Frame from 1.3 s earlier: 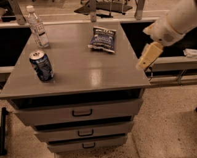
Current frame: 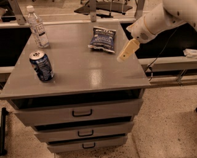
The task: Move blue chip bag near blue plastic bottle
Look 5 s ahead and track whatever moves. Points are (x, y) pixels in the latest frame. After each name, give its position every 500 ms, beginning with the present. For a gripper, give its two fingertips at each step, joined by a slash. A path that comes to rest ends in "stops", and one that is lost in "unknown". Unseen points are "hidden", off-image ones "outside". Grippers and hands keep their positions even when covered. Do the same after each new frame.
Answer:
robot gripper with yellow fingers: (119, 60)/(127, 29) (118, 60)/(126, 29) (110, 56)/(120, 30) (100, 52)/(113, 32) (97, 48)/(109, 35) (98, 45)/(107, 38) (101, 43)/(105, 39) stops

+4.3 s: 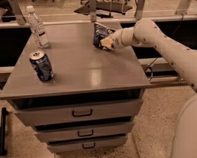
blue chip bag: (105, 37) (105, 37) (103, 38) (102, 38) (101, 38) (101, 38) (101, 38) (103, 35) (105, 31) (100, 28) (95, 25)
robot gripper with yellow fingers: (101, 43)/(105, 39) (101, 43)/(105, 39) (99, 44)/(106, 36) (96, 45)/(107, 32) (95, 45)/(107, 31) (94, 45)/(107, 30) (96, 43)/(104, 33) (100, 37)/(105, 30) (104, 31)/(107, 27) (99, 28)/(102, 25) (95, 25)/(97, 22)

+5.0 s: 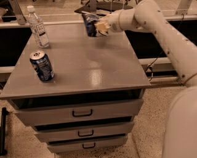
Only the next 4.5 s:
blue chip bag: (95, 25) (77, 27) (67, 30) (61, 33) (59, 35) (57, 40) (52, 47) (53, 48) (54, 48) (55, 49)
clear plastic water bottle: (38, 29) (38, 29) (38, 29) (38, 29) (38, 29) (33, 31) (16, 39) stops
robot gripper with yellow fingers: (95, 25)/(97, 22) (78, 27)/(82, 22) (68, 29)/(72, 24) (62, 32)/(66, 26) (60, 33)/(64, 27) (59, 36)/(65, 26) (58, 43)/(70, 21) (64, 40)/(78, 18) (74, 35)/(87, 16) (85, 31)/(96, 14)

